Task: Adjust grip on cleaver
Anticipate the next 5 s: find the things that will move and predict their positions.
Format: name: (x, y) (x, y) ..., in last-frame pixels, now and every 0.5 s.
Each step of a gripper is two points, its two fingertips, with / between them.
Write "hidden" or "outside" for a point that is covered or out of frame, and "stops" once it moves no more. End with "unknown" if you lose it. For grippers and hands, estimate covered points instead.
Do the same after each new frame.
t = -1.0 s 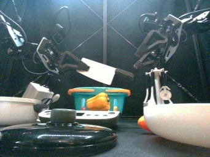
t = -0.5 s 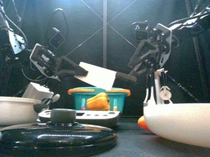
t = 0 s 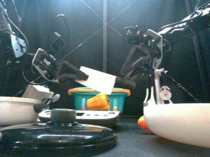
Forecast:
white cleaver with dark handle: (101, 80) (100, 75) (100, 75) (100, 76) (100, 76) (100, 74) (101, 71) (105, 67) (101, 67) (100, 70) (100, 72)
left gripper: (88, 78)/(87, 77) (88, 73)/(87, 72) (87, 74)/(87, 73) (85, 71)/(84, 73) (83, 68)/(81, 72) (82, 67)/(80, 71) (81, 67)/(80, 71) (78, 67)/(79, 72) (78, 66)/(79, 72) (79, 66)/(79, 71) (80, 67)/(80, 71)
right gripper: (121, 73)/(124, 82) (123, 76)/(124, 86) (123, 81)/(124, 84) (122, 81)/(123, 83) (121, 81)/(123, 82) (122, 75)/(123, 76) (123, 69)/(124, 71) (127, 65)/(128, 67) (124, 67)/(125, 69) (122, 70)/(124, 72) (122, 73)/(123, 75)

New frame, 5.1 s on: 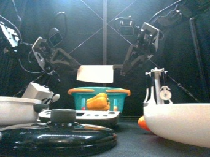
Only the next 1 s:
white cleaver with dark handle: (100, 73) (99, 74) (100, 77)
left gripper: (80, 67)/(80, 71) (84, 70)/(83, 70) (84, 75)/(83, 74)

